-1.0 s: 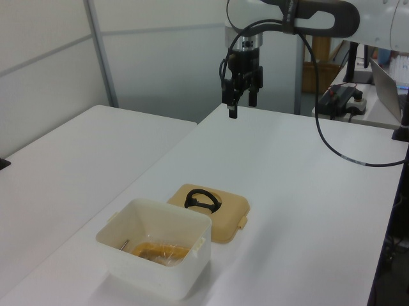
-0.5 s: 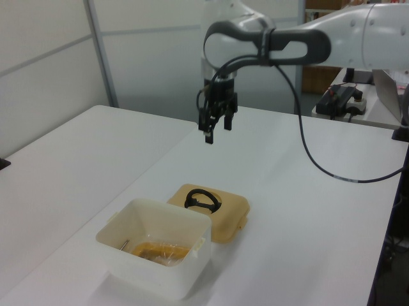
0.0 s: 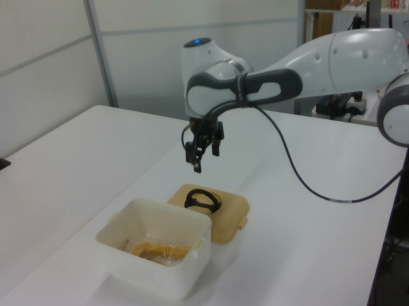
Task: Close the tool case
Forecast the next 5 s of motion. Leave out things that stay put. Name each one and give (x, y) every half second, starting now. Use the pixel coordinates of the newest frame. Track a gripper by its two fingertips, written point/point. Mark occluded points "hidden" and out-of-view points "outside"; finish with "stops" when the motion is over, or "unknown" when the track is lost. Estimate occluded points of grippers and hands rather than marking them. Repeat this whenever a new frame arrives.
tan tool case lid with black handle: (206, 212) (206, 212) (206, 212) (206, 213) (203, 209) (206, 182) (201, 174) (186, 188) (171, 205) (159, 221) (155, 229)
gripper: (216, 157)/(199, 173) (215, 173)/(199, 191) (212, 186)/(198, 202) (208, 196)/(203, 202) (203, 195)/(202, 196) (205, 168)/(204, 169) (203, 156)/(201, 158) (186, 171)/(184, 172) (172, 185)/(170, 187) (159, 203)/(157, 204) (156, 212)/(154, 214)

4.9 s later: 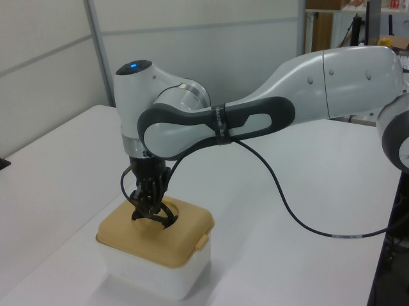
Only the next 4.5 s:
gripper: (156, 211)/(154, 213) (160, 206)/(148, 220) (177, 187)/(156, 209) (208, 139)/(188, 158) (236, 115)/(217, 132) (253, 103)/(234, 118) (255, 101)/(236, 116) (256, 103)/(237, 117) (259, 101)/(240, 116) (259, 102)/(240, 116)

